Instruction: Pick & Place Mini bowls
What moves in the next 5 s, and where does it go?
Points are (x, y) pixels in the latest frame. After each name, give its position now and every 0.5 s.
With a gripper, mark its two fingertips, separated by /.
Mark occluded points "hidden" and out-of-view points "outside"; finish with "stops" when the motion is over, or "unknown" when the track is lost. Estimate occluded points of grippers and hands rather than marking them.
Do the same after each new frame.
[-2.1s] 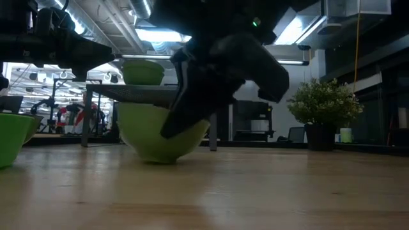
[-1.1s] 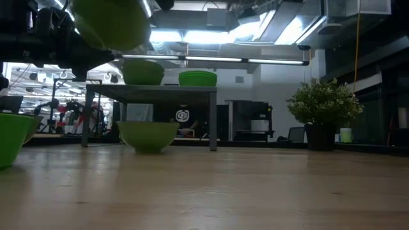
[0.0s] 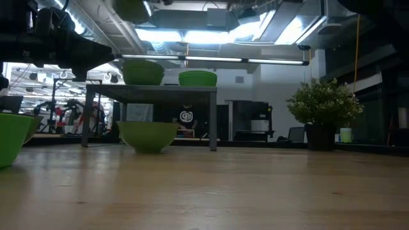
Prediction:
olive green bowl: (130, 4) (151, 22) (158, 29) (151, 52) (146, 52) (144, 58) (143, 68) stops
robot's right gripper: outside (148, 21)/(148, 21) (154, 28)/(155, 28) (149, 49)/(149, 48) (145, 50)/(146, 50) (144, 54)/(144, 54) (143, 54)/(145, 53) (141, 50)/(143, 50) (130, 42)/(133, 43) (117, 34)/(120, 37) (105, 28)/(110, 36)

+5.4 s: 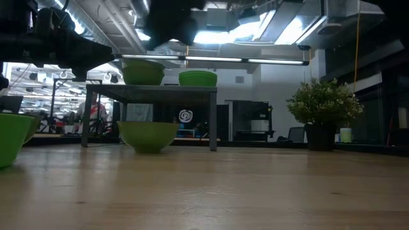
robot's right gripper: (144, 40)/(148, 52) (257, 53)/(255, 63) (289, 56)/(290, 59) (359, 67)/(363, 72) outside outside outside outside outside outside (258, 70)/(258, 70)

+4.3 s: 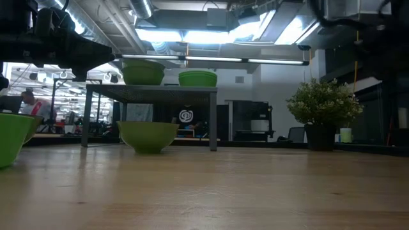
bright green mini bowl: hidden hidden hidden (185, 16) (193, 23) (199, 32) (199, 45) (199, 59) (199, 72) (199, 75) (199, 75)
robot's right gripper: outside (313, 103)/(313, 103) (210, 21)/(210, 22) outside (192, 12)/(192, 12) (207, 36)/(207, 36) (207, 55)/(207, 55) (206, 66)/(206, 66) (213, 69)/(212, 67) (218, 56)/(216, 54) (210, 51)/(209, 50)

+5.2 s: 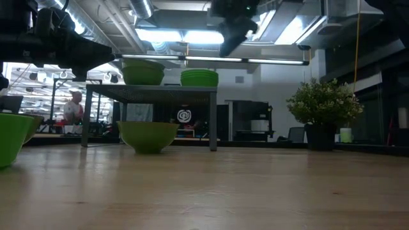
olive green bowl: (148, 137) (148, 137) (148, 137) (148, 137) (148, 137) (148, 137) (152, 134) (157, 132) (154, 109) (148, 74) (140, 48)
robot's right gripper: (224, 58)/(222, 58) (237, 76)/(235, 77) (206, 75)/(205, 76) (174, 60)/(175, 63) (150, 93)/(154, 92) (136, 133)/(140, 127) (144, 133)/(145, 132) (145, 128)/(145, 128) (142, 94)/(143, 95) (138, 55)/(139, 56) (131, 33)/(131, 34)

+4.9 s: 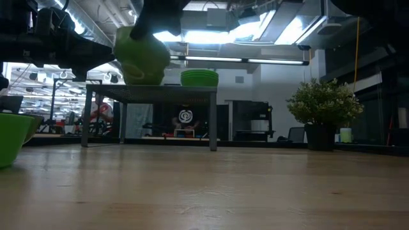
olive green bowl: (141, 52) (135, 29) (148, 24) (152, 27) (153, 35) (151, 49) (148, 55) (144, 61) stops
robot's left gripper: (115, 57)/(112, 52) (115, 57)/(112, 52) (115, 57)/(112, 52) (115, 57)/(112, 52) (115, 57)/(112, 52) (115, 57)/(112, 52) (115, 57)/(112, 52) (115, 57)/(112, 52) (113, 57)/(109, 52) (109, 52)/(102, 49) (109, 53)/(102, 49)
robot's right gripper: (132, 38)/(133, 38) (130, 16)/(130, 16) (147, 16)/(147, 16) (153, 19)/(153, 19) (155, 36)/(155, 36) (153, 46)/(153, 46) (149, 52)/(149, 52) (149, 53)/(149, 52) (154, 29)/(154, 28) (160, 13)/(160, 15) outside

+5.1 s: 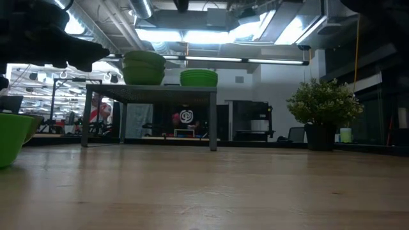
robot's left gripper: (109, 53)/(102, 49) (107, 38)/(101, 25) (95, 19)/(87, 4) outside outside outside outside outside outside outside outside
robot's right gripper: outside outside outside outside/(200, 1) outside (292, 15)/(292, 16) (303, 50)/(303, 51) (305, 76)/(305, 77) (313, 118)/(313, 119) (318, 125)/(317, 125) (323, 127)/(322, 127)

